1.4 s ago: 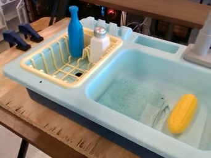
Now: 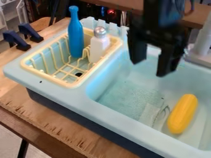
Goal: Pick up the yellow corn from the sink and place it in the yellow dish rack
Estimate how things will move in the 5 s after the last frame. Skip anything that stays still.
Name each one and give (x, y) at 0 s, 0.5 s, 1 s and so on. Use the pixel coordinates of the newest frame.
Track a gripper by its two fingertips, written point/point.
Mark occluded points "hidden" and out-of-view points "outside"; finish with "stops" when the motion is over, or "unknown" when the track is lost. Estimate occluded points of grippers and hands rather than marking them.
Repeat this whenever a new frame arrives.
yellow corn: (183, 114) (183, 114) (183, 114) (180, 112) (179, 108) (168, 90) (103, 53) (81, 46) (70, 50) (62, 54) (63, 60)
black robot gripper: (138, 61)/(163, 75) (157, 83)/(182, 97) (163, 104)/(190, 120) (162, 112)/(186, 126) (162, 115)/(183, 128) (150, 98)/(172, 112) (87, 61)/(108, 73) (66, 55)/(86, 63) (57, 58)/(76, 65) (49, 63)/(68, 69) (49, 69)/(67, 75)

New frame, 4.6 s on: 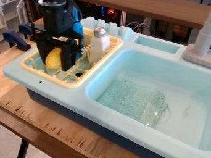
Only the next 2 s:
yellow corn: (61, 54) (64, 61) (68, 65) (72, 70) (73, 71)
black robot gripper: (47, 63)/(66, 70) (50, 70)/(68, 76) (54, 75)/(72, 81) (55, 74)/(75, 81) (58, 55)/(81, 63)

